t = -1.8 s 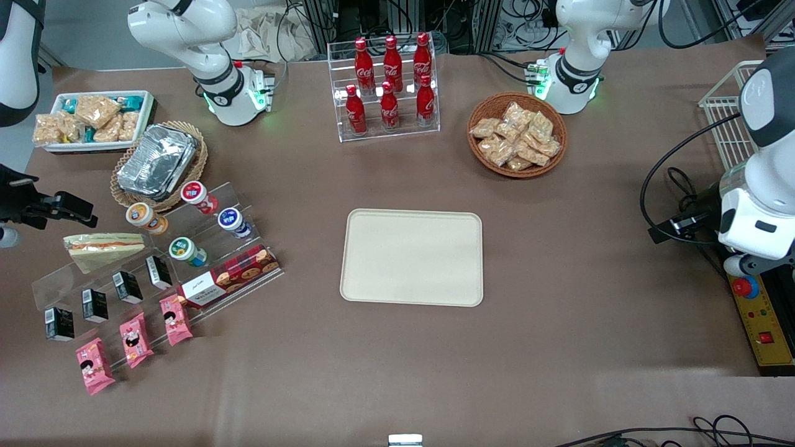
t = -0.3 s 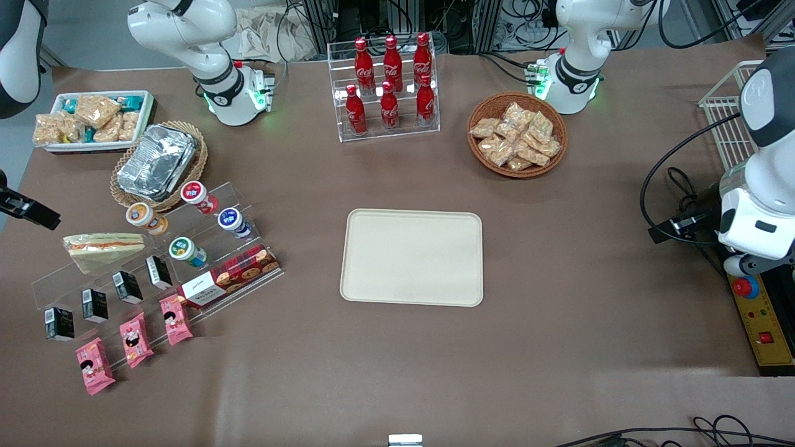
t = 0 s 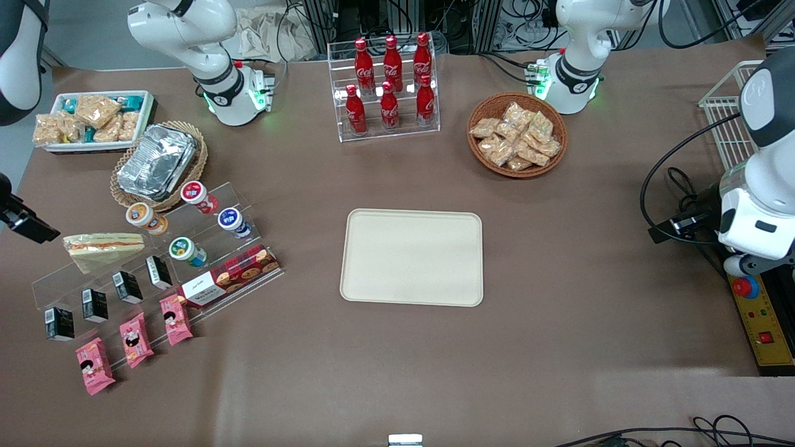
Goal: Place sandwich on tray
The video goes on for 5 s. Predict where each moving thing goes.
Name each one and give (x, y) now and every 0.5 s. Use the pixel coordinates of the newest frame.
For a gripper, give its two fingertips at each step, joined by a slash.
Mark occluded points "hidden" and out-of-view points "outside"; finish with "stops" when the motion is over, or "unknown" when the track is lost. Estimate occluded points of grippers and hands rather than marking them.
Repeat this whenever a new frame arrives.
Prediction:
wrapped triangular sandwich: (102, 248) (102, 248) (102, 248) (102, 248) (102, 248) (102, 248) (99, 246) (95, 243) (91, 240) (114, 238) (166, 237)
gripper: (22, 207)/(54, 237) (33, 215)/(41, 253) (63, 221)/(64, 260) (83, 230)/(81, 266) (93, 227)/(91, 263) (100, 233)/(98, 265) (101, 243)/(99, 257) (80, 241)/(79, 250) (77, 235)/(81, 243) (104, 228)/(111, 234) (155, 229)/(166, 231)

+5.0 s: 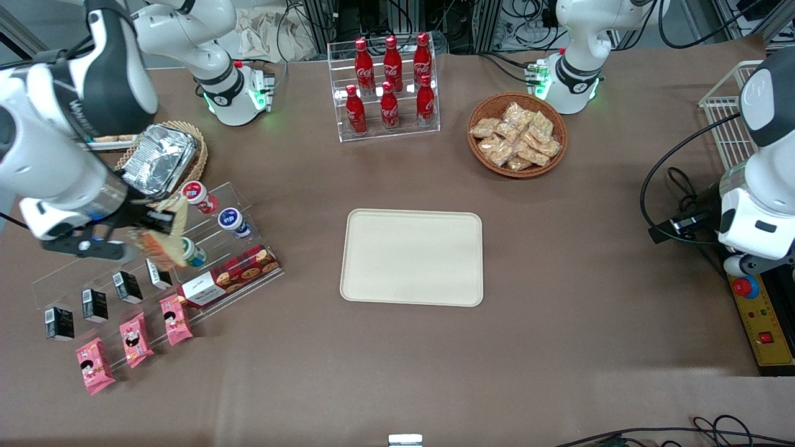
wrapped triangular sandwich: (169, 237) (235, 246) (295, 255) (355, 265) (405, 272) stops
gripper: (157, 229)/(168, 231) (222, 228)/(231, 226) (292, 247)/(298, 242) (370, 256)/(374, 250) (396, 274)/(397, 267) (409, 275)/(410, 266) (406, 281)/(411, 260) (400, 291)/(410, 260) (348, 294)/(365, 259) (260, 292)/(289, 262) (153, 271)/(195, 250)

